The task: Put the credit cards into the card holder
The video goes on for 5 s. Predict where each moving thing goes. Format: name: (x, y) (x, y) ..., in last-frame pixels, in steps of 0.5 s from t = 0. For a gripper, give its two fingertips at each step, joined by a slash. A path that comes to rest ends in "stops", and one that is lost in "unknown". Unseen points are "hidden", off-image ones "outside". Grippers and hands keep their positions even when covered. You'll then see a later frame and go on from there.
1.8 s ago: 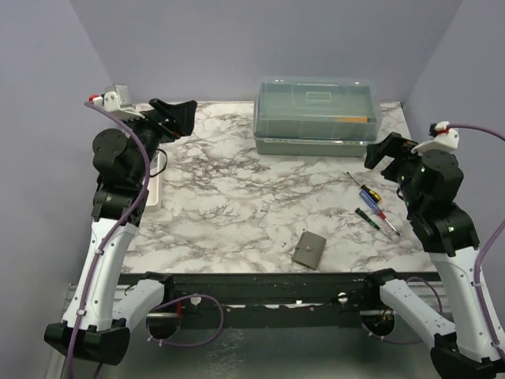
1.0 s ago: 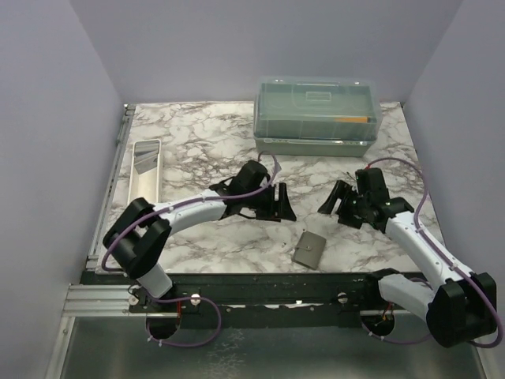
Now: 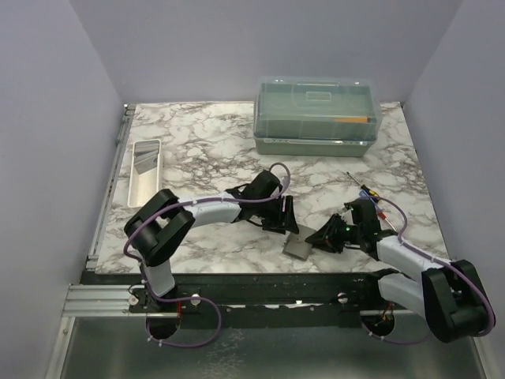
grey card holder: (300, 242) (296, 237) (293, 232) (292, 231) (291, 231) (291, 230) (291, 229) (293, 227) (294, 224) stops
robot's left gripper: (286, 232)/(298, 232) (289, 219)/(298, 220) (284, 220)/(297, 225) (286, 223)/(293, 225) (277, 225)/(287, 228) (259, 225)/(279, 231) (261, 227)/(276, 228) (277, 224)/(277, 224) (283, 217)/(283, 217) stops
robot's right gripper: (308, 240)/(310, 243) (301, 229)/(302, 231) (301, 229)/(302, 230) (301, 230)/(302, 231) (300, 230)/(301, 231) (301, 228)/(302, 229) (301, 228)/(302, 229) (301, 222)/(309, 227) (296, 217)/(313, 222) (292, 216)/(309, 223) (290, 221)/(305, 228)

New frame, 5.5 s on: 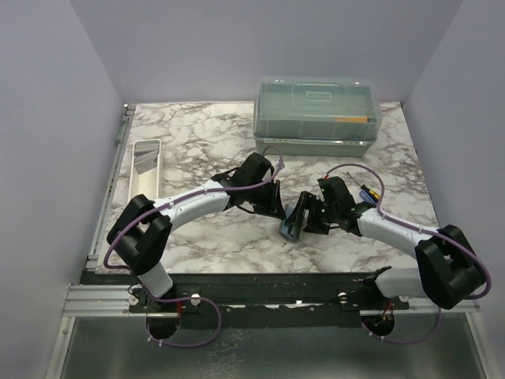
robot's left gripper: (285, 217)/(285, 217) (284, 217)/(284, 217) (281, 214)/(281, 214) (280, 214)/(280, 214) (281, 214)/(281, 214) (281, 214)/(281, 214) (281, 214)/(281, 214) (281, 214)/(281, 214) (280, 213)/(280, 213) (274, 208)/(274, 208) (268, 208)/(268, 208)
robot's right gripper: (287, 223)/(304, 229) (288, 222)/(305, 228) (294, 221)/(311, 227) (302, 221)/(323, 228) (300, 219)/(323, 224) (295, 219)/(318, 223) (292, 220)/(314, 223) (288, 219)/(311, 222) (294, 220)/(314, 223) (311, 226)/(330, 231) (292, 216)/(305, 219)

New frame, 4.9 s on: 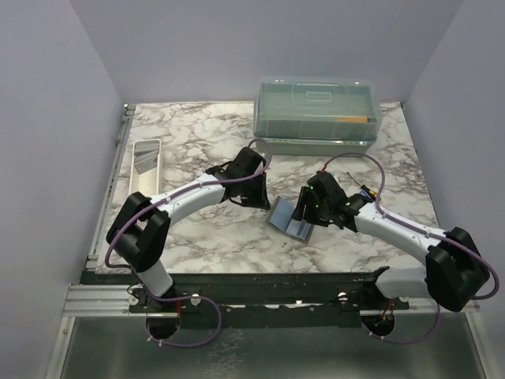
robot's left gripper: (269, 207)/(269, 207) (262, 208)/(264, 208) (261, 197)/(275, 197) (257, 193)/(275, 196) (254, 195)/(273, 200) (254, 195)/(273, 200) (254, 195)/(273, 200) (254, 195)/(273, 200) (254, 196)/(272, 201) (254, 196)/(273, 201) (197, 167)/(221, 160)
robot's right gripper: (294, 216)/(308, 219) (295, 220)/(302, 221) (298, 218)/(318, 222) (301, 223)/(323, 228) (301, 222)/(324, 228) (303, 223)/(322, 228) (306, 223)/(317, 226) (300, 222)/(322, 227) (303, 223)/(318, 226) (302, 223)/(320, 226) (289, 202)/(313, 205)

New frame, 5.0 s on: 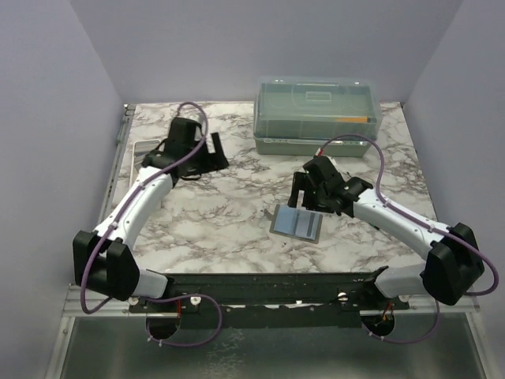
grey credit card with black stripe: (146, 163) (146, 163) (146, 163) (146, 163) hidden hidden hidden hidden hidden (145, 156) (228, 179)
robot's left gripper: (207, 170)/(230, 165) (148, 165)/(162, 143) (148, 168)/(146, 143) (147, 164)/(145, 141) (145, 159)/(144, 145) (144, 155)/(144, 148) (145, 154)/(144, 151) (145, 155)/(145, 154) (143, 150)/(143, 149) (155, 141)/(155, 141) (251, 163)/(251, 163)
robot's right gripper: (290, 203)/(314, 207) (289, 198)/(312, 197) (289, 200)/(312, 197) (289, 200)/(312, 197) (289, 201)/(311, 199) (288, 201)/(311, 199) (289, 201)/(311, 198) (289, 200)/(312, 198) (289, 199)/(312, 197) (289, 199)/(312, 198) (305, 197)/(321, 200)

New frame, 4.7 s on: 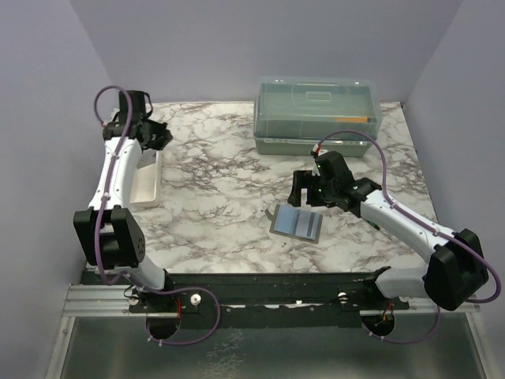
grey credit card with black stripe: (149, 154) (282, 197) (292, 220) (294, 223) (294, 223) (292, 224) (297, 222) (299, 221) stops
robot's left gripper: (171, 137)/(171, 137) (277, 197)/(277, 197) (286, 219)/(286, 219) (289, 222)/(289, 222) (288, 220)/(288, 220) (287, 222)/(287, 222) (289, 219)/(289, 219) (292, 217)/(292, 217) stops
robot's right gripper: (290, 200)/(312, 199) (307, 209)/(317, 212) (308, 220)/(309, 221) (311, 223)/(312, 224) (310, 222)/(312, 223) (310, 222)/(312, 223) (310, 222)/(312, 223) (313, 220)/(318, 223) (317, 222)/(329, 227) (318, 221)/(323, 223) (316, 220)/(320, 222)

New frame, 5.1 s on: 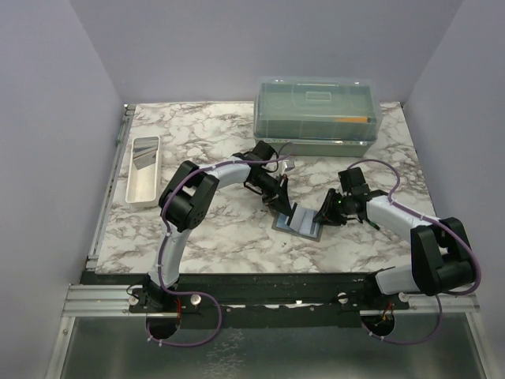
grey credit card with black stripe: (297, 218) (295, 219) (294, 220) (297, 220) (301, 219) (303, 219) (304, 222) stops
robot's left gripper: (292, 214)/(292, 214) (289, 215)/(289, 215) (289, 218)/(289, 218) (291, 214)/(291, 214) (293, 215)/(293, 215) (295, 218)/(295, 218) (297, 219)/(304, 219) (295, 219)/(306, 220) (299, 220)/(309, 220) (295, 217)/(305, 217) (305, 220)/(315, 219)

